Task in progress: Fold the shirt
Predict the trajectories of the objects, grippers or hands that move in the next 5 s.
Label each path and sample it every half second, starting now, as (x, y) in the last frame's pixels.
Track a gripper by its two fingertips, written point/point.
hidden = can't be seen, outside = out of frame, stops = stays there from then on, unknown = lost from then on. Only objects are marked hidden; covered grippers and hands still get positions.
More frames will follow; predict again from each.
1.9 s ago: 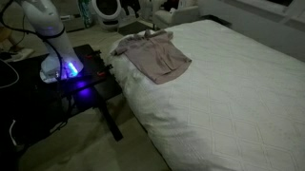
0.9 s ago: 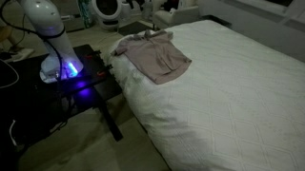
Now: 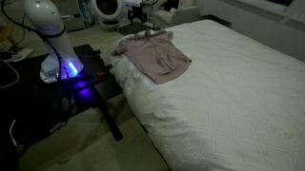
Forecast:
gripper: (142, 28)/(132, 26) (136, 36)/(126, 33) (129, 43)/(119, 40) (125, 47)/(116, 44) (124, 48)/(115, 45) (124, 49)/(116, 46) (126, 50)/(118, 48) (124, 51)/(120, 50) (122, 50)/(122, 50) (126, 41)/(126, 41) (132, 22)/(132, 22)

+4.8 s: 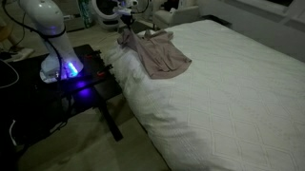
mauve shirt: (156, 53) (158, 50) (160, 47) (161, 47) (162, 50) stops
gripper: (129, 29)/(129, 29) (137, 13)/(137, 13) (149, 7)/(149, 7) (157, 8)/(157, 8) (160, 12)/(157, 11) (168, 16)/(161, 17) (177, 22)/(168, 24) (177, 36)/(166, 36) (170, 48)/(160, 47) (163, 55)/(152, 52) (161, 56)/(150, 54)

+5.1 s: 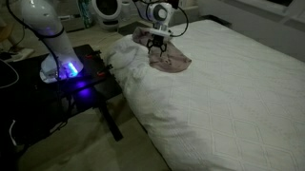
mauve shirt: (162, 50) (162, 50) (162, 50) (162, 50) (162, 50) (162, 50) (163, 49) (163, 48) (164, 47) (165, 45) (167, 44)
gripper: (160, 57)/(149, 54) (157, 59)/(147, 57) (155, 61)/(145, 59) (156, 62)/(146, 61) (155, 63)/(149, 62) (154, 61)/(154, 61) (160, 53)/(160, 53) (167, 41)/(166, 41) (171, 36)/(171, 36) (178, 29)/(178, 29) (186, 28)/(186, 28)

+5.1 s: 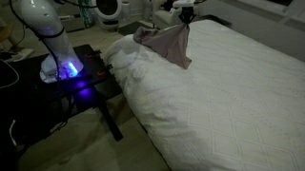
gripper: (187, 28)/(187, 28) (191, 30)/(187, 30) (188, 26)/(178, 27) (180, 34)/(170, 34) (178, 43)/(169, 40) (176, 49)/(171, 43) (179, 55)/(176, 47) (178, 60)/(176, 52) (174, 64)/(172, 55) (173, 66)/(171, 58) (172, 65)/(171, 60)

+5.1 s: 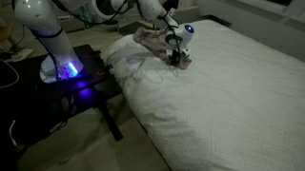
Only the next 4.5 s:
mauve shirt: (163, 48) (162, 45) (161, 42) (158, 39) (154, 36) (152, 35) (152, 37) stops
gripper: (172, 65)/(172, 60) (174, 59)/(174, 59) (176, 41)/(176, 40) (162, 31)/(162, 31) (151, 26)/(150, 26) (145, 23)/(144, 23) (142, 29)/(140, 30) (148, 26)/(141, 27) (153, 16)/(143, 18) (158, 15)/(148, 16)

